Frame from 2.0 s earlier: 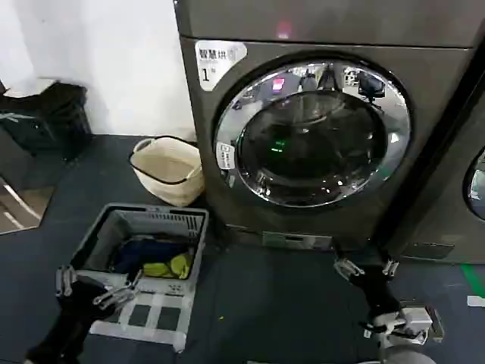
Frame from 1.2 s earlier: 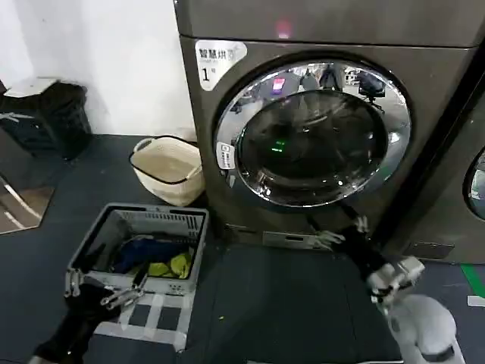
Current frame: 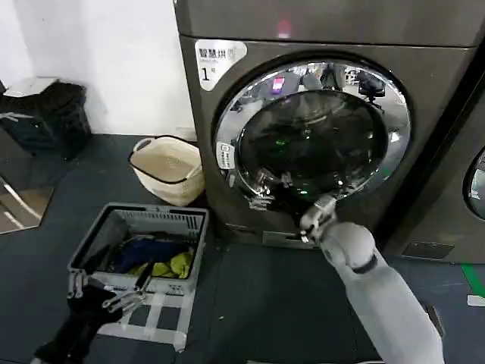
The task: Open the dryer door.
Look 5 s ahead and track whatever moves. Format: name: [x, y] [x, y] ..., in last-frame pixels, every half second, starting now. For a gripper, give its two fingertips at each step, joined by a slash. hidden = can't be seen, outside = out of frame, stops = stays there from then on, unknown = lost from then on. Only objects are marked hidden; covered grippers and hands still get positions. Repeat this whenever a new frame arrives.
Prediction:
round glass dryer door: [312, 133] [312, 133] [311, 134] [311, 139] [312, 143] [314, 152] [319, 162] [326, 172] [330, 177] [331, 179] [341, 189]
left gripper: [109, 246]/[153, 262] [107, 244]/[151, 262] [107, 243]/[151, 261] [99, 230]/[143, 245] [91, 217]/[135, 228] [106, 196]/[142, 211] [131, 184]/[160, 200] [166, 181]/[189, 196] [214, 183]/[235, 203] [239, 195]/[258, 222] [262, 204]/[281, 234]
right gripper: [237, 186]/[263, 168] [221, 178]/[240, 155] [206, 179]/[231, 154] [209, 199]/[233, 166] [212, 218]/[234, 179] [237, 238]/[243, 194] [250, 261]/[254, 214] [257, 283]/[265, 233] [270, 297]/[278, 240] [305, 280]/[310, 233] [348, 263]/[362, 223]

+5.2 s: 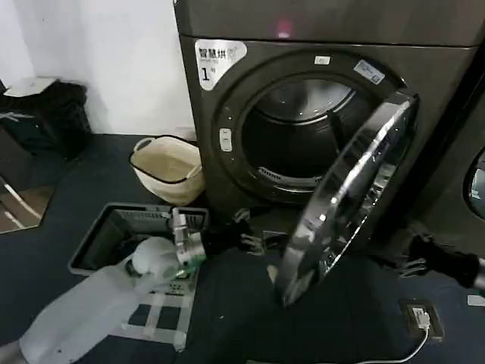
round glass dryer door: [348, 196] [371, 207] [395, 218] [418, 230] [436, 231] [454, 232] [469, 228] [475, 220] stops
left gripper: [271, 208]/[291, 238] [298, 212]/[318, 245] [325, 216]/[345, 252] [352, 221]/[371, 259] [384, 218]/[407, 259] [417, 215]/[442, 259] [432, 210]/[460, 253] [422, 202]/[451, 241] [412, 193]/[441, 230] [421, 180]/[456, 220] [435, 172]/[475, 217]

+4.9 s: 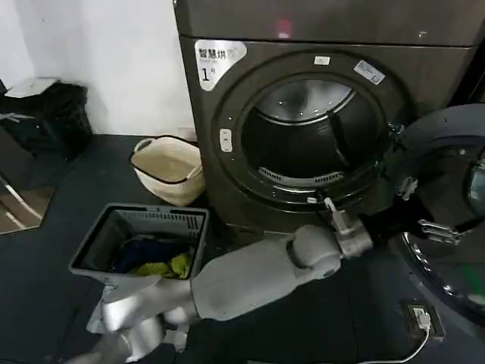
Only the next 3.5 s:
left gripper: [443, 174]/[483, 219] [402, 163]/[439, 209] [350, 169]/[377, 213] [277, 189]/[291, 229] [208, 211]/[210, 244] [150, 228]/[142, 254] [129, 229]/[120, 255] [129, 229]/[119, 255]

